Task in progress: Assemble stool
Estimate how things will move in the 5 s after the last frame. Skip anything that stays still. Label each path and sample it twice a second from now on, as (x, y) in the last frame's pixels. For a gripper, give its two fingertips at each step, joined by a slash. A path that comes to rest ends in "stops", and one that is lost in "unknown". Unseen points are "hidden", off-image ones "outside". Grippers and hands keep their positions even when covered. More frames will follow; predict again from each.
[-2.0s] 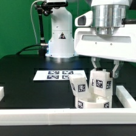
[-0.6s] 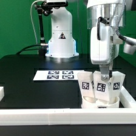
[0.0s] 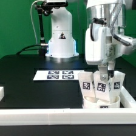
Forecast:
gripper: (109, 77)/(106, 80) (110, 70)/(107, 75) (110, 67)/(110, 71) (103, 65)/(120, 69) (100, 66)/(123, 69) (98, 67)/(125, 68) (94, 69)/(120, 69) (97, 68)/(118, 66) (104, 71)/(114, 68) (101, 76)/(110, 72) (98, 81)/(109, 76)

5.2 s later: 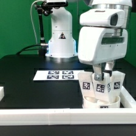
round white stool seat: (101, 102) (101, 103) (101, 104) (100, 104) (102, 105) (103, 105) (103, 105) (104, 105) (105, 105) stops
white tagged stool leg: (102, 88) (101, 88) (101, 88) (100, 89) (102, 89) (105, 89) (106, 90) (107, 90) (110, 91) (111, 92) (111, 92)
white tagged stool leg: (87, 86) (87, 86) (87, 86) (86, 86) (88, 87) (89, 87) (89, 87) (90, 87) (91, 87) stops
white tagged stool leg: (116, 85) (116, 86) (116, 87) (116, 88) (118, 88) (119, 87) (119, 88) (120, 88) stops
gripper: (100, 80)/(106, 77) (98, 79)/(106, 78) (96, 79)/(108, 78) (93, 79)/(107, 80) (98, 79)/(112, 81) (100, 79)/(111, 81) (102, 79)/(109, 82) (107, 80)/(109, 82) (110, 80)/(107, 82) (111, 74)/(109, 78) (108, 75)/(118, 78)

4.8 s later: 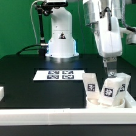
gripper: (109, 74)/(112, 77) (107, 75)/(126, 77) (104, 76)/(129, 77) (102, 77)/(130, 76) (100, 77)/(126, 75) (98, 78)/(121, 76) (102, 75)/(124, 74) (101, 75)/(124, 73) (102, 71)/(124, 68) (101, 72)/(121, 68) (99, 73)/(113, 67)

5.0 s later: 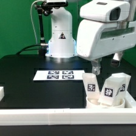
round white stool seat: (105, 105) (105, 105) (105, 105) (103, 105) (102, 105) (101, 105) (107, 105) stops
white tagged stool leg: (111, 92) (111, 92) (110, 92) (108, 93) (107, 93) (106, 94) (107, 93) (107, 93) (107, 93) (108, 93) (108, 93)
white tagged stool leg: (91, 87) (91, 87) (91, 87) (89, 87) (88, 87) (88, 87) (94, 85) (94, 86) (93, 86) (93, 87) (93, 88)
white tagged stool leg: (121, 87) (121, 87) (120, 87) (119, 88) (118, 88) (118, 88) (124, 89) (124, 89) (123, 88) (122, 88) (120, 87)
gripper: (99, 73)/(113, 67) (103, 83)/(113, 75) (101, 87)/(112, 78) (102, 84)/(109, 81) (100, 83)/(111, 82) (99, 82)/(113, 84) (103, 82)/(117, 85) (105, 81)/(116, 86) (111, 81)/(117, 86) (115, 82)/(116, 86) (116, 82)/(116, 86)

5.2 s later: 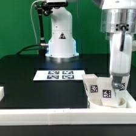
gripper: (116, 82)/(117, 86) (115, 74)/(120, 82) (108, 73)/(127, 81) (100, 75)/(128, 79) (95, 76)/(125, 78) (98, 76)/(125, 76) (98, 77)/(123, 75) (105, 78)/(125, 74) (105, 80)/(119, 75) (107, 82)/(111, 76) (105, 89)/(110, 81)

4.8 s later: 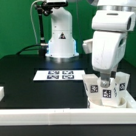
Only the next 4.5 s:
white tagged stool leg: (108, 93) (108, 93) (107, 93) (108, 93) (109, 93) (110, 93) (112, 93) (115, 93) (118, 93) (121, 93)
white tagged stool leg: (92, 88) (92, 88) (92, 88) (92, 88) (92, 88) (92, 88) (92, 88) (92, 88) (93, 89) (94, 90)
white tagged stool leg: (119, 86) (120, 86) (120, 87) (120, 87) (120, 87) (120, 87) (119, 86) (116, 86) (113, 85) (109, 84)
gripper: (106, 86)/(111, 79) (105, 89)/(110, 83) (105, 87)/(109, 84) (104, 87)/(112, 84) (102, 85)/(115, 85) (105, 84)/(119, 86) (106, 84)/(120, 87) (109, 83)/(120, 87) (118, 83)/(125, 87) (122, 83)/(126, 87)

